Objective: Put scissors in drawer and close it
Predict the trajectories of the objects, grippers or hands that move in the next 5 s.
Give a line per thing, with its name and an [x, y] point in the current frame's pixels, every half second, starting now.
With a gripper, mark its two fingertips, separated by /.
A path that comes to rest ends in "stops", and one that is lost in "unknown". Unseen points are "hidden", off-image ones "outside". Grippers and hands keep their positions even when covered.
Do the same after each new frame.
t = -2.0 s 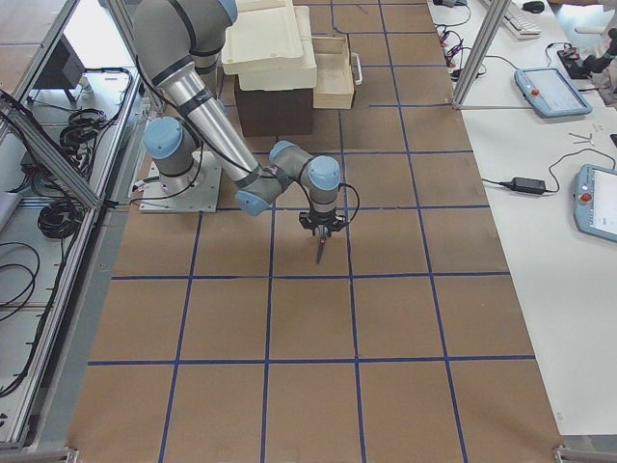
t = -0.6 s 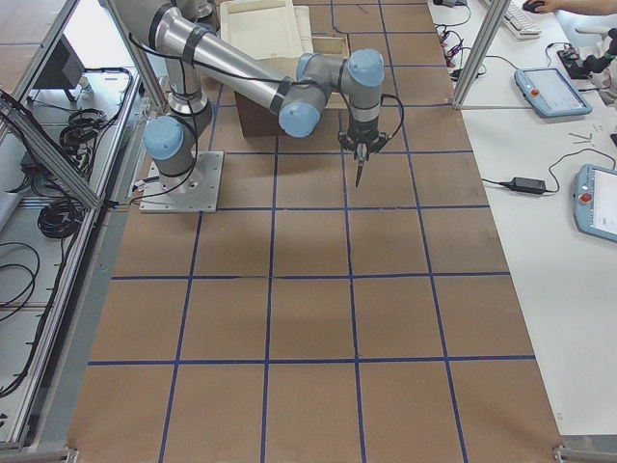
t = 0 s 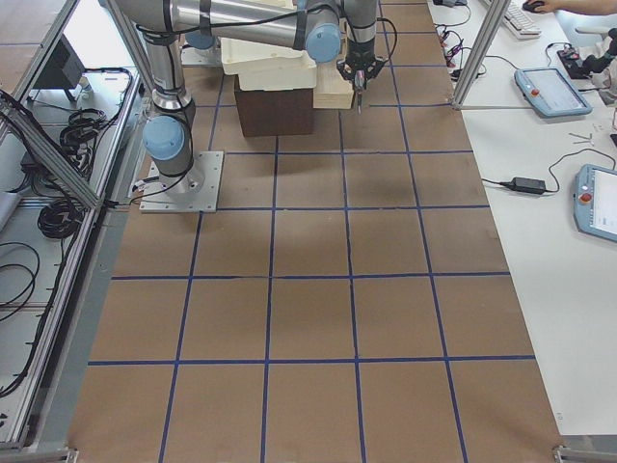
scissors with orange-grey handles: [360, 88] [350, 71] [346, 67] [343, 63] [340, 62] [337, 64] [334, 66] [332, 66] stops
black two-finger gripper: [355, 87]/[364, 87] [345, 70]/[354, 70] [342, 66]/[351, 66] [339, 62]/[347, 62] [336, 60]/[344, 60] [333, 62]/[341, 62] [329, 64]/[338, 64] [327, 65]/[335, 65] stops

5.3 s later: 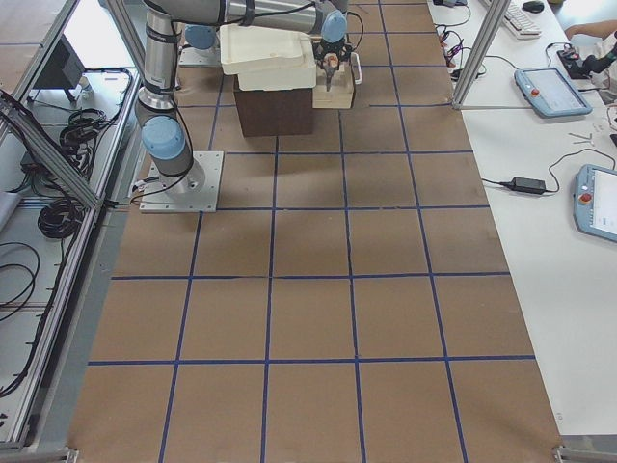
scissors with orange-grey handles: [330, 71] [329, 71] [329, 71] [329, 71] [328, 71] [327, 70] [323, 70] [319, 70] [316, 70] hidden hidden
wooden drawer with white handle: [333, 73] [333, 73] [333, 73] [333, 73] [332, 73] [331, 72] [327, 72] [323, 72] [319, 71] [315, 71] [311, 71]
black two-finger gripper: [321, 67]/[340, 67] [325, 64]/[347, 68] [329, 62]/[353, 70] [333, 59]/[359, 72] [336, 57]/[350, 72] [338, 54]/[339, 71] [336, 55]/[336, 72] [334, 55]/[334, 73] stops

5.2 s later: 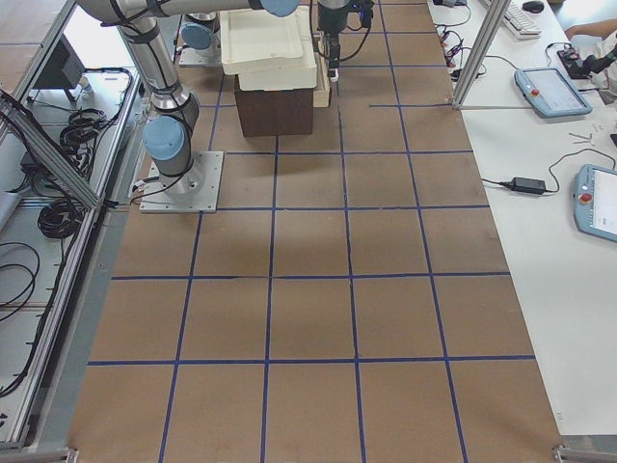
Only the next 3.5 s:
wooden drawer with white handle: [309, 71] [304, 71] [299, 71] stops
black two-finger gripper: [333, 59]/[332, 76] [334, 54]/[334, 71] [335, 50]/[335, 65] [335, 49]/[334, 64] [333, 52]/[332, 67] stops

